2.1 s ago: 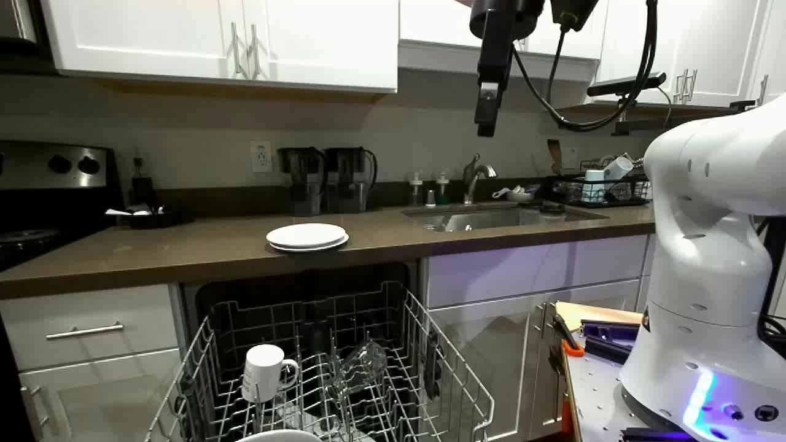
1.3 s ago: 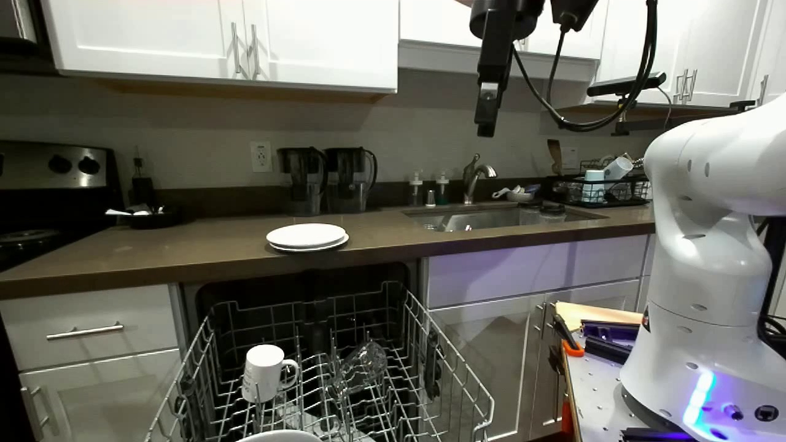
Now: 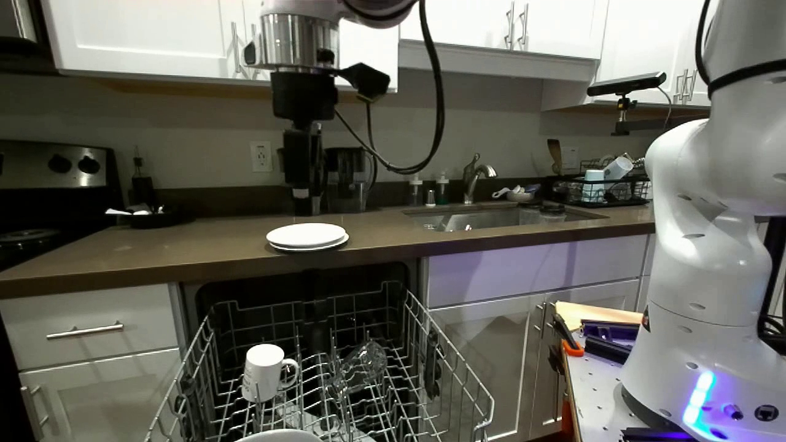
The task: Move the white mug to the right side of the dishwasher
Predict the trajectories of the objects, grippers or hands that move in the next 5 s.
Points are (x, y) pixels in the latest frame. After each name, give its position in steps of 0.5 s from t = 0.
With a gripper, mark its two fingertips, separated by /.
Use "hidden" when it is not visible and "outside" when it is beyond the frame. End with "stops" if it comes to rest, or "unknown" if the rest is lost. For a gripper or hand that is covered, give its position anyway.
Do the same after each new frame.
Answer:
gripper: (315, 196)/(306, 214) (302, 202)/(290, 219) (283, 214)/(265, 234) (264, 234)/(236, 249) (279, 255)/(253, 271) (278, 263)/(254, 282) (284, 285)/(264, 308) (299, 300)/(280, 323) (305, 317)/(286, 342) (303, 334)/(284, 360) (298, 332)/(281, 357)

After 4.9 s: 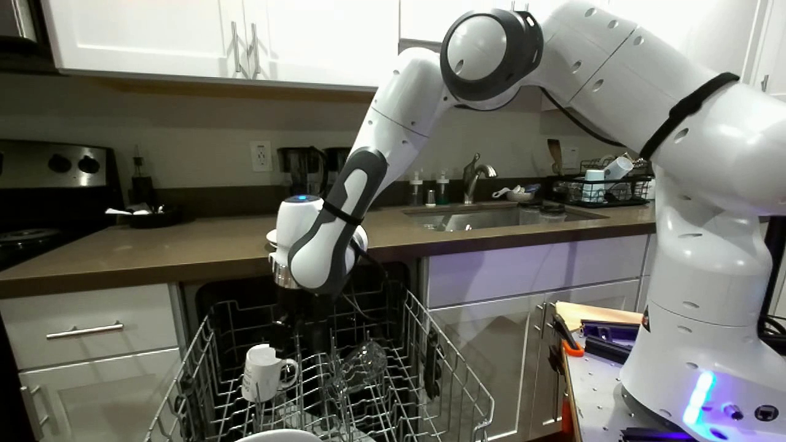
gripper: (299, 333)/(282, 357) (295, 341)/(281, 369) (290, 341)/(279, 369) (287, 352)/(281, 371) (292, 350)/(286, 372) (293, 356)/(289, 370) (293, 362)/(292, 368) (285, 369)/(283, 374) (277, 364)/(276, 370) (270, 350)/(268, 356) (273, 342)/(270, 353)

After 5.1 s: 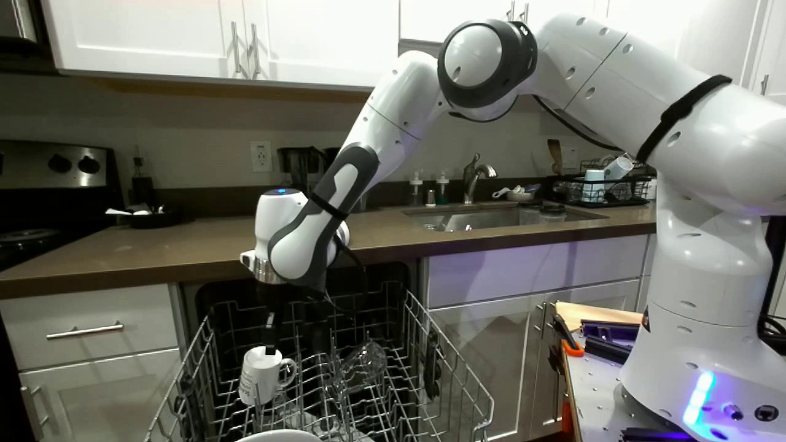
white mug: (264, 376) (264, 376) (264, 376) (264, 376) (264, 376) (264, 376) (263, 376) (262, 372) (260, 367) stops
gripper: (275, 341)/(271, 353) (287, 336)/(281, 359) (296, 343)/(290, 368) (297, 347)/(291, 373) (292, 353)/(288, 374) (287, 359)/(284, 377) (287, 365)/(287, 371) (285, 365)/(285, 369) (283, 363)/(283, 367) (280, 351)/(280, 355) (286, 350)/(286, 355)

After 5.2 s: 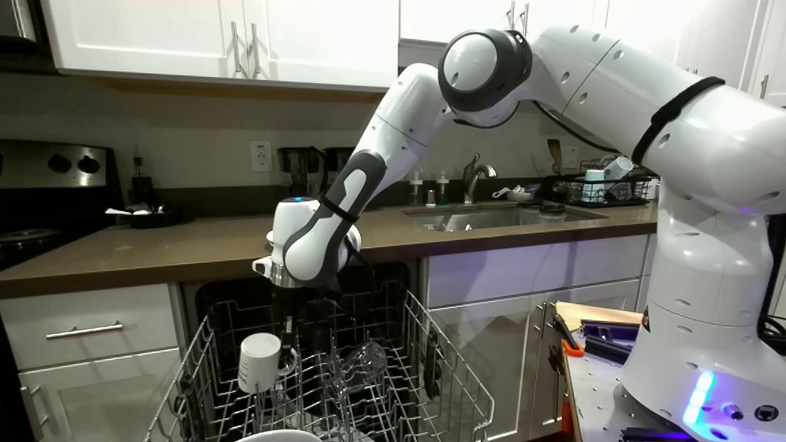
white mug: (263, 363) (263, 363) (263, 364) (262, 366) (262, 367) (261, 360) (260, 352) (265, 338) (273, 322) (288, 308) (299, 321)
gripper: (286, 350)/(286, 355) (286, 351)/(286, 355) (286, 352)/(286, 356) (286, 353)/(286, 358) (285, 357)/(284, 362) (283, 360)/(281, 365) (285, 348)/(283, 353) (284, 327)/(282, 331) (299, 312)/(298, 316) (311, 295)/(311, 299) (316, 300)/(316, 303)

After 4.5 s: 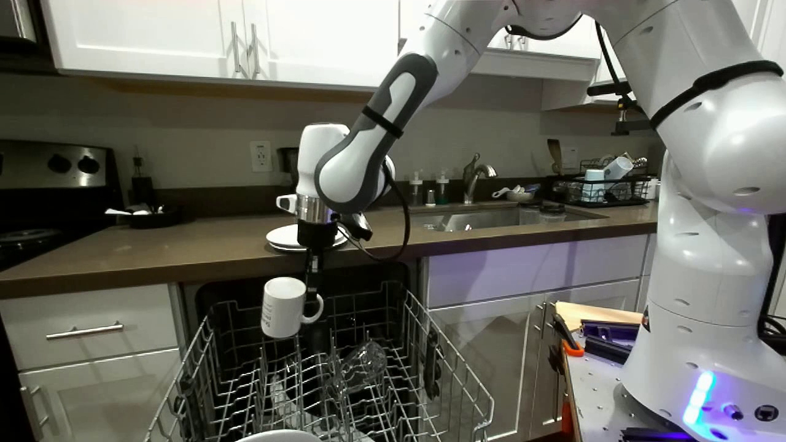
white mug: (287, 307) (298, 320) (308, 333) (332, 344) (349, 355) (362, 366) (378, 378) (396, 382) (403, 386) (403, 398) (400, 410)
gripper: (311, 297)/(311, 301) (315, 298)/(315, 302) (330, 316)/(331, 320) (353, 325)/(355, 329) (371, 333)/(374, 337) (383, 344)/(387, 347) (400, 356)/(403, 360) (420, 362)/(423, 366) (424, 365)/(427, 369) (425, 379)/(427, 384) (424, 389)/(426, 394)

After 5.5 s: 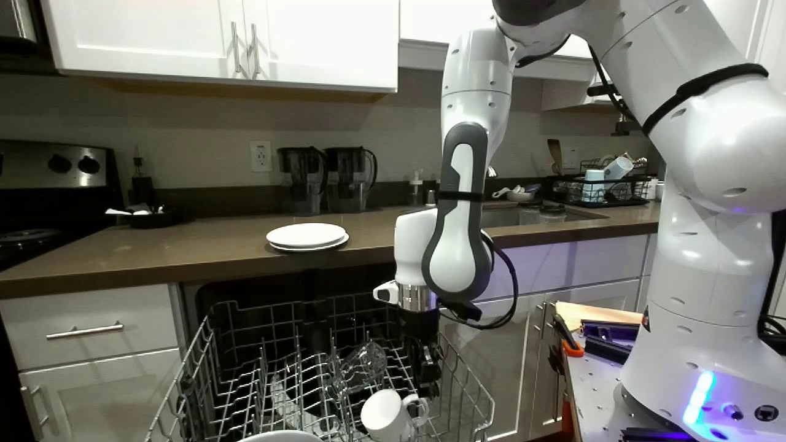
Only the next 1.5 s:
gripper: (419, 388)/(423, 397) (414, 376)/(424, 397) (417, 362)/(432, 386) (421, 334)/(438, 354)

